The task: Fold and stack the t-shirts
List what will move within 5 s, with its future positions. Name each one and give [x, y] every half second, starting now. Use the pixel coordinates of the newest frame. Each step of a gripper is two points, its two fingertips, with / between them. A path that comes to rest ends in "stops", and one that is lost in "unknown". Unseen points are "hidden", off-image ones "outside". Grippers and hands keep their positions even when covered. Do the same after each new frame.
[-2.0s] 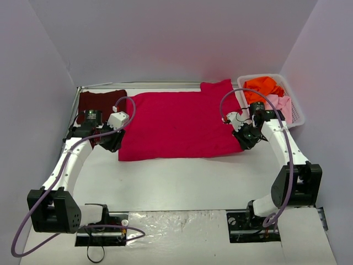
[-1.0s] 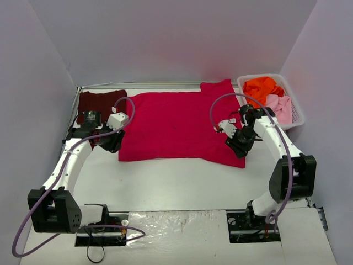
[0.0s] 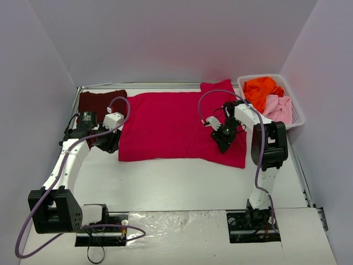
robot's left gripper: [111, 144]/[118, 148] [111, 144]/[118, 148] [111, 145]/[118, 149] [113, 150]/[117, 155] [116, 165]/[120, 173] [117, 156]/[121, 164] [118, 155]/[122, 162] [120, 157]/[121, 159] [119, 155]/[120, 156] [118, 154]/[119, 155] [119, 141]/[120, 142]
robot's right gripper: [222, 153]/[224, 148] [224, 153]/[227, 149] [227, 155]/[230, 151] [228, 154]/[228, 154] [228, 154]/[229, 153] [227, 153]/[227, 153] [226, 153]/[226, 153] [226, 153]/[227, 153] [229, 153]/[230, 152] [232, 148]/[233, 147] [230, 128]/[231, 128]

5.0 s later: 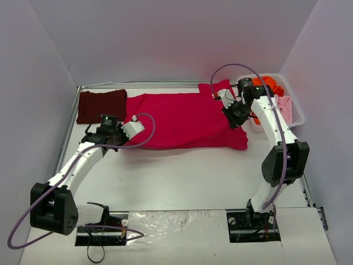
robot's left gripper: [119, 141]/[120, 142] [121, 139]/[122, 140] [121, 135]/[122, 137] [116, 133]/[120, 139] [115, 133]/[120, 138] [112, 129]/[117, 135] [112, 137]/[116, 143] [117, 144]/[120, 150] [121, 144]/[124, 151] [123, 146]/[123, 147] [122, 149]/[122, 150]
robot's right gripper: [230, 128]/[231, 128] [225, 122]/[226, 121] [223, 123]/[224, 122] [221, 122]/[222, 121] [221, 122]/[221, 121] [222, 109]/[226, 105] [234, 124]/[240, 119] [236, 139]/[244, 133] [239, 138]/[247, 133] [239, 139]/[247, 134] [243, 147]/[251, 142]

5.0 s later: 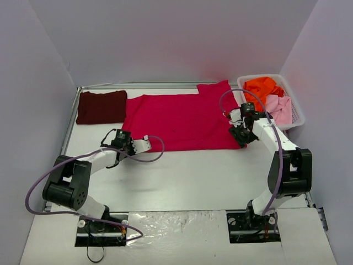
crimson t-shirt: [184, 120] [184, 120] [184, 120] [184, 120] [184, 120] [184, 120] [186, 129] [187, 137] [188, 142] [188, 145] [188, 147]
robot's left gripper: [122, 149]/[122, 150] [122, 150]/[123, 151] [122, 150]/[123, 151] [123, 150]/[123, 151] [123, 150]/[124, 151] [123, 150]/[124, 151] [120, 154]/[121, 155] [115, 161]/[116, 163] [115, 168]/[115, 169] [115, 172]/[117, 178] [118, 156]/[121, 161]
robot's right gripper: [242, 146]/[250, 141] [240, 154]/[246, 149] [239, 151]/[246, 147] [243, 150]/[249, 146] [245, 148]/[247, 147] [246, 149]/[247, 148] [252, 155]/[252, 154] [256, 161]/[257, 161] [257, 166]/[258, 166] [254, 172]/[260, 166] [252, 151]/[258, 145]

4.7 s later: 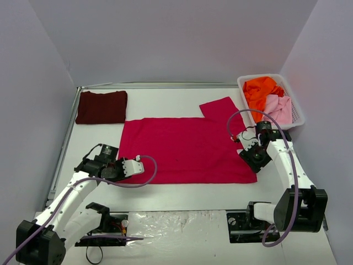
robot's left gripper: [116, 171]/[117, 177] [122, 132]/[126, 136] [124, 122]/[128, 124] [121, 126]/[127, 127] [123, 125]/[129, 126] [127, 124]/[130, 124] stops
robot's right gripper: [254, 171]/[260, 165] [244, 128]/[250, 123] [223, 131]/[228, 127] [221, 131]/[225, 127] [221, 133]/[226, 129] [222, 135]/[226, 130] [222, 135]/[226, 131] [219, 116]/[224, 111] [216, 101]/[223, 96] [219, 100]/[227, 96] [224, 99]/[232, 97]

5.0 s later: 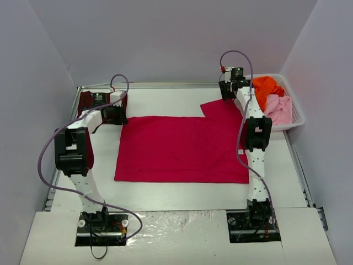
robot's right gripper: [224, 99]/[232, 97] [223, 101]/[231, 100] [223, 102]/[231, 100] [222, 99]/[230, 98] [221, 100]/[229, 98] [221, 99]/[226, 98] [223, 99]/[224, 99] [224, 101]/[224, 101] [226, 95]/[226, 94] [228, 102]/[229, 102] [232, 103]/[233, 103]

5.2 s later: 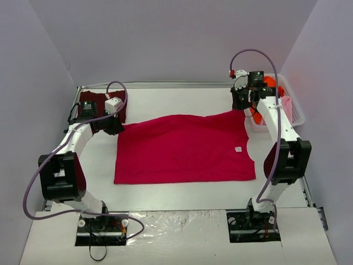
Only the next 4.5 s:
crimson t-shirt: [186, 148] [185, 156] [185, 158] stops
robot's left gripper: [123, 129]/[124, 130] [121, 136]/[122, 137] [121, 142]/[122, 143] [118, 144]/[122, 148] [116, 142]/[121, 146] [116, 142]/[121, 146] [114, 140]/[119, 144] [112, 143]/[118, 147] stops
robot's right gripper: [233, 107]/[234, 107] [236, 118]/[237, 118] [236, 130]/[237, 130] [234, 140]/[235, 139] [232, 154]/[233, 153] [233, 161]/[237, 158] [232, 166]/[236, 162] [231, 150]/[235, 146] [228, 152]/[230, 149] [230, 152]/[231, 151]

